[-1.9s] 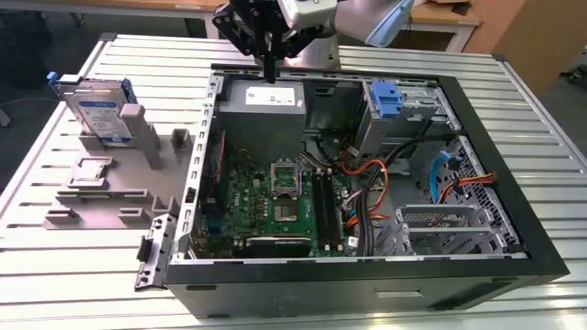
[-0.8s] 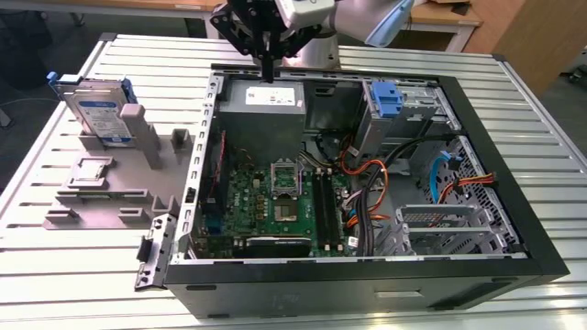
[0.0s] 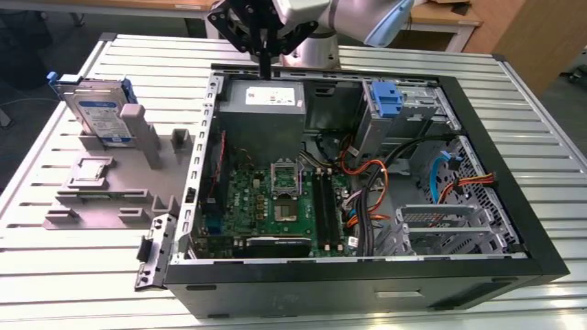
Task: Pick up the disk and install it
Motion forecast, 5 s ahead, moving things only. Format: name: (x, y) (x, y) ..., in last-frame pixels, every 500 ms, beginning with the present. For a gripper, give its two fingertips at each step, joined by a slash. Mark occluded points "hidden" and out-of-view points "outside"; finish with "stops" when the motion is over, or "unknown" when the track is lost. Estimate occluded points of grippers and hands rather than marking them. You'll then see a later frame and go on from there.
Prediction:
robot gripper: (262, 79)/(268, 79) (261, 77)/(266, 77) (259, 73)/(264, 73) (254, 72)/(260, 72) (249, 71)/(255, 71) (243, 71)/(249, 71) (238, 71)/(244, 71) (233, 71)/(239, 71) (231, 70)/(237, 70) stops

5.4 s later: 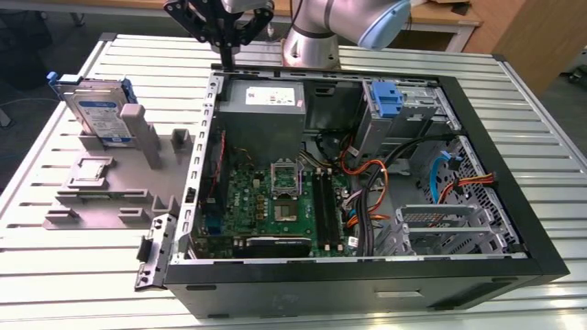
robot gripper: (226, 70)/(231, 70) (223, 69)/(229, 69) (221, 68)/(227, 68) (219, 68)/(224, 68) (216, 68)/(222, 68) (215, 68)/(220, 68) (214, 68)/(220, 68) (213, 68)/(219, 68) (212, 68)/(217, 68) stops

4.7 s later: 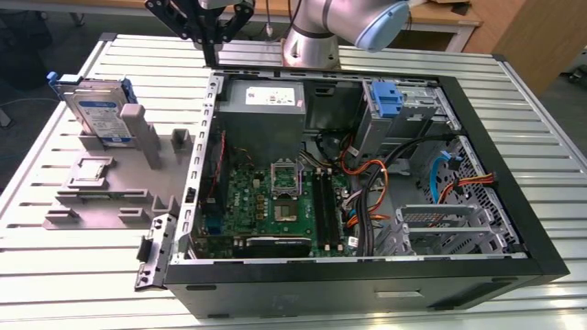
robot gripper: (209, 67)/(215, 67) (206, 66)/(212, 66) (204, 66)/(209, 66) (201, 66)/(207, 66) (199, 67)/(205, 67) (196, 67)/(202, 67) (194, 67)/(200, 67) (192, 67)/(198, 67) (190, 67)/(195, 67) (187, 67)/(192, 67) (184, 67)/(190, 67)

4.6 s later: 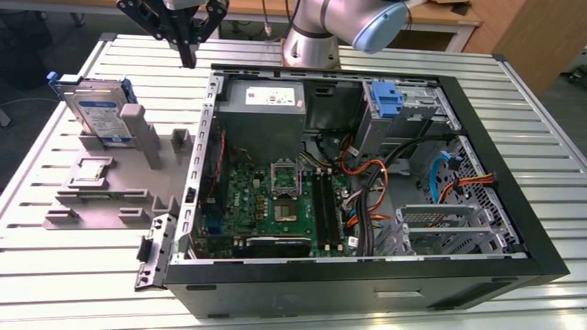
robot gripper: (186, 67)/(192, 67) (184, 67)/(189, 67) (181, 67)/(186, 67) (179, 67)/(184, 67) (177, 67)/(182, 67) (175, 67)/(180, 67) (172, 67)/(178, 67) (170, 67)/(176, 67) (168, 67)/(173, 67) stops

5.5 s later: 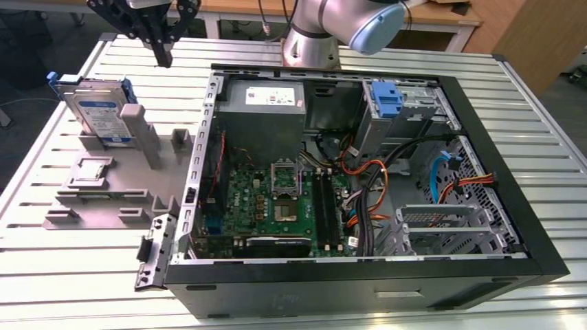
robot gripper: (161, 66)/(167, 66) (159, 66)/(164, 66) (156, 66)/(162, 66) (154, 66)/(160, 66) (153, 66)/(158, 66) (151, 66)/(157, 66) (150, 66)/(156, 66) (150, 65)/(155, 65) (149, 65)/(154, 65) (146, 65)/(151, 65) (140, 65)/(146, 65)

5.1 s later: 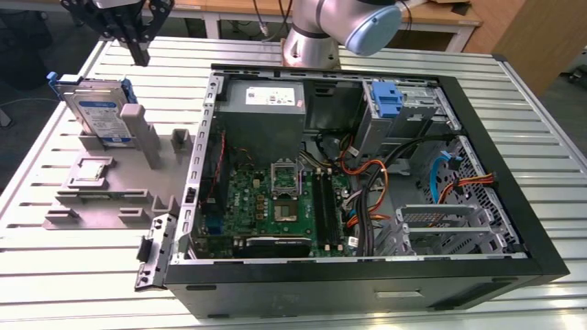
robot gripper: (139, 65)/(145, 65) (134, 66)/(140, 66) (131, 66)/(137, 66) (131, 66)/(136, 66) (128, 66)/(134, 66) (125, 66)/(130, 66) (121, 66)/(126, 66) (117, 66)/(122, 66) (113, 66)/(118, 66) (109, 66)/(115, 66) (106, 66)/(112, 66)

